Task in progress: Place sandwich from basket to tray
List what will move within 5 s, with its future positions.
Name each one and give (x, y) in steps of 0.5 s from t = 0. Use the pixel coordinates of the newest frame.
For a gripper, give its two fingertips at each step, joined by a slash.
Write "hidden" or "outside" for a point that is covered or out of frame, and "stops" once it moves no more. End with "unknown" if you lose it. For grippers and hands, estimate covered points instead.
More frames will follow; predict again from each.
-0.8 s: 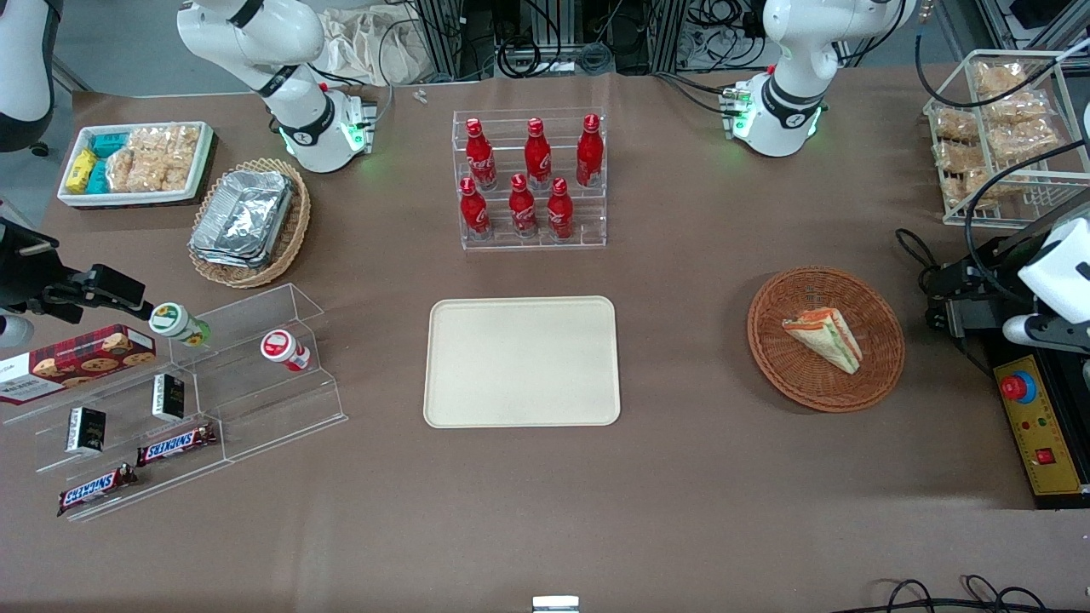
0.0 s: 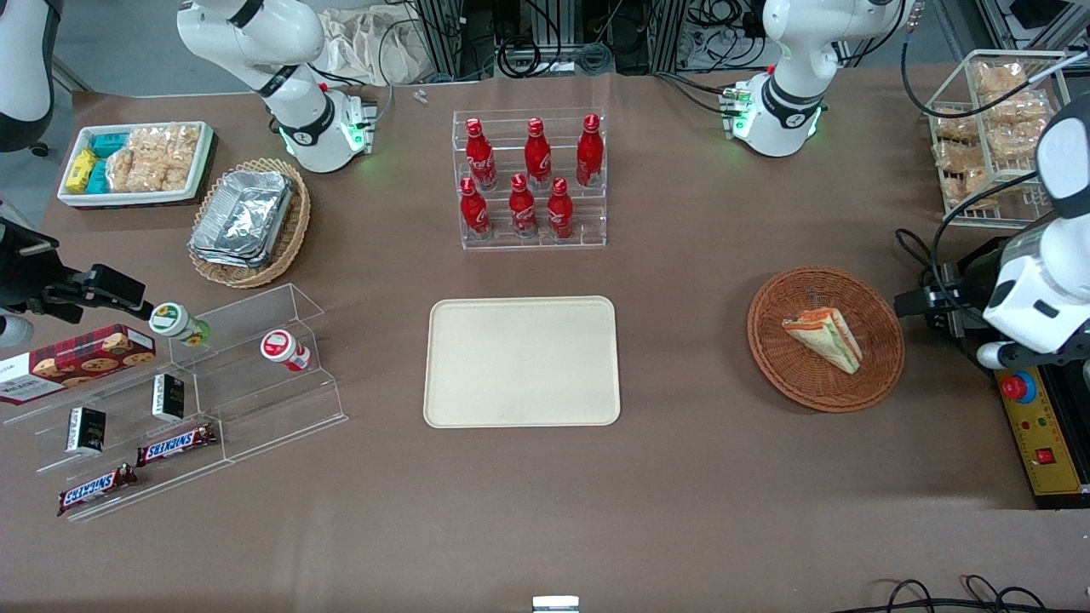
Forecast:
wrapped triangular sandwich: (826, 337) (826, 337) (826, 337) (826, 337) (827, 340) (832, 347) (851, 331) (756, 336) (661, 341) (626, 349) (605, 357)
gripper: (899, 313)/(960, 304) (858, 334)/(894, 301) (832, 324)/(860, 289) (820, 333)/(846, 299) (816, 343)/(836, 312) (827, 353)/(834, 338) (856, 331)/(862, 322) (825, 321)/(836, 315) (667, 327)/(678, 326) (591, 346)/(600, 345) (580, 349)/(592, 349)

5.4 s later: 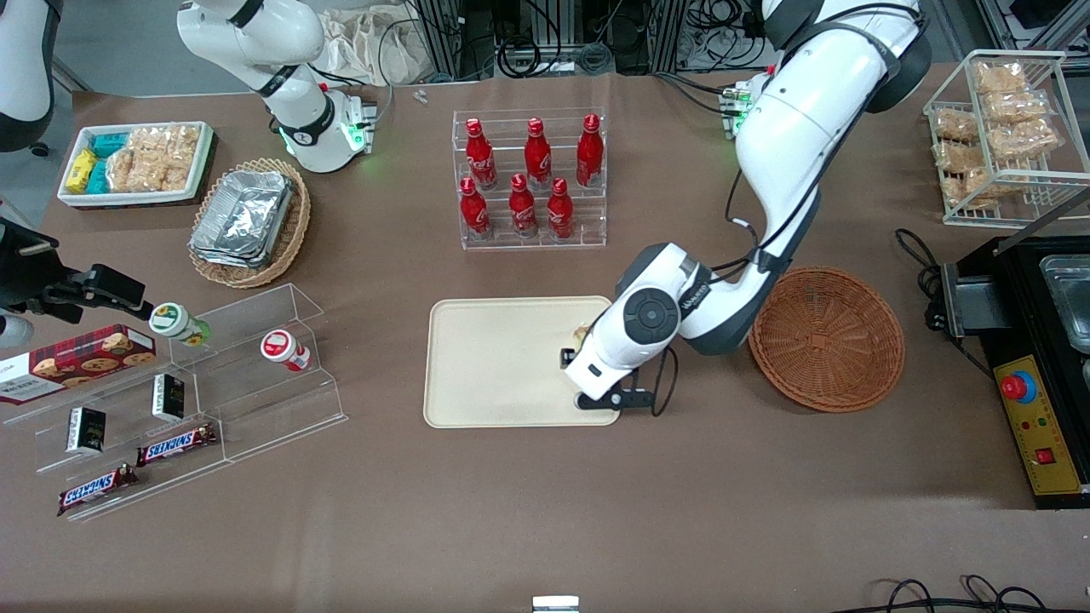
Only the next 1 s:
gripper: (573, 369)/(609, 368) (679, 387)/(734, 374) (823, 373)/(883, 361)

